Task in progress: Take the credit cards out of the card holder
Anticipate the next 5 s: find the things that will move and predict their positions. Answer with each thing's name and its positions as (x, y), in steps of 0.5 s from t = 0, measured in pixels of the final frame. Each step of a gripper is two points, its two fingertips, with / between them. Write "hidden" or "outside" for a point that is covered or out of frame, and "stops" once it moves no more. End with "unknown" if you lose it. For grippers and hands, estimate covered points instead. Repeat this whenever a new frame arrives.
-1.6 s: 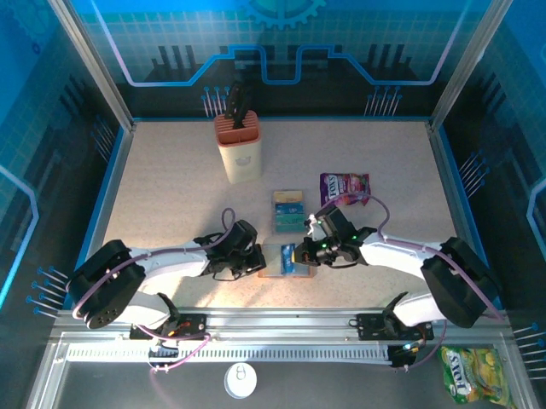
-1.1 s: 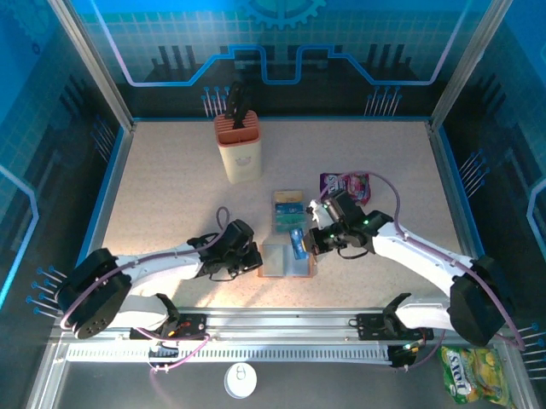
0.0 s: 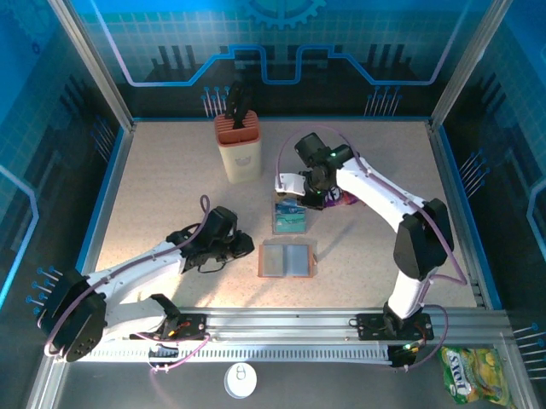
robot's left gripper: (246, 249)/(251, 247) (244, 248)/(249, 246) (244, 249)/(249, 247) (257, 251)/(257, 251) (265, 261)/(265, 261) (263, 265)/(263, 265) stops
robot's right gripper: (300, 203)/(300, 203) (296, 205)/(296, 204) (296, 204)/(296, 199) (292, 215)/(295, 210) (291, 233)/(297, 229) (286, 242)/(292, 240) (280, 248)/(287, 246) (275, 249)/(281, 248) (271, 256)/(280, 255) (268, 262)/(277, 262) (273, 265)/(282, 264)

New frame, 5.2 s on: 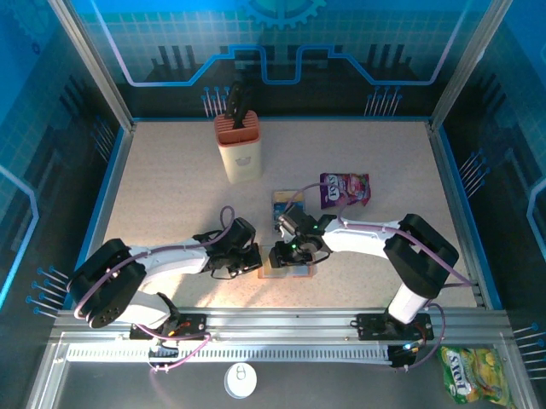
robot's left gripper: (259, 265)/(259, 265) (257, 263)/(258, 262) (263, 261)/(270, 258) (269, 259)/(273, 257) (274, 257)/(276, 256) (278, 258)/(281, 256) (292, 256)/(299, 252) (299, 254)/(308, 250) (295, 255)/(305, 250) (277, 251)/(280, 250) (262, 258)/(263, 257)
robot's right gripper: (274, 265)/(284, 264) (276, 266)/(285, 265) (278, 266)/(287, 265) (279, 265)/(287, 265) (280, 264)/(288, 265) (288, 248)/(295, 249) (304, 243)/(312, 245) (309, 243)/(317, 245) (308, 243)/(316, 245) (296, 254)/(302, 255) (287, 259)/(293, 260)

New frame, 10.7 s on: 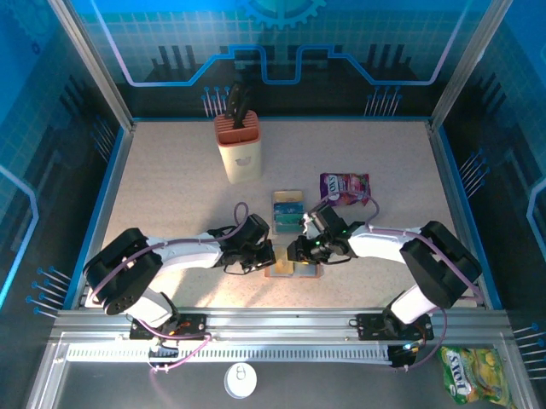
gold credit card: (284, 260) (284, 260) (283, 260) (285, 260) (293, 260) (297, 260) (296, 258) (298, 252) (304, 237) (299, 218) (293, 199)
robot's left gripper: (273, 262)/(273, 262) (272, 262)/(272, 262) (272, 262)/(272, 262) (271, 263)/(271, 263) (268, 265)/(268, 265) (268, 265)/(268, 265) (271, 264)/(271, 264) (269, 265)/(269, 265) (267, 264)/(267, 264) (264, 266)/(267, 264) (259, 264)/(263, 262)
robot's right gripper: (288, 258)/(294, 259) (287, 258)/(292, 260) (289, 259)/(290, 260) (291, 258)/(292, 259) (300, 260)/(301, 260) (302, 259)/(302, 259) (300, 258)/(300, 258) (301, 249)/(301, 249) (310, 234)/(310, 234) (307, 217)/(307, 217) (297, 191)/(297, 191)

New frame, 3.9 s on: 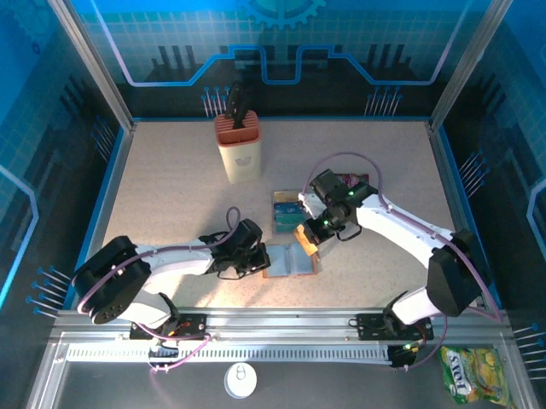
gold credit card: (305, 240) (300, 222) (294, 203) (291, 192) stops
robot's left gripper: (267, 265)/(267, 265) (264, 266)/(267, 265) (260, 264)/(264, 263) (255, 263)/(260, 261) (248, 262)/(260, 257) (223, 248)/(251, 240) (185, 225)/(216, 220) (158, 213)/(190, 208) (155, 203)/(184, 194) (163, 194)/(191, 188) (175, 192)/(203, 190)
robot's right gripper: (309, 238)/(309, 238) (309, 224)/(309, 224) (298, 194)/(298, 194) (292, 189)/(292, 189) (293, 193)/(293, 189) (303, 205)/(314, 180) (330, 210)/(354, 193) (351, 209)/(379, 201) (359, 190)/(388, 187) (354, 192)/(383, 189) (354, 192)/(382, 189)

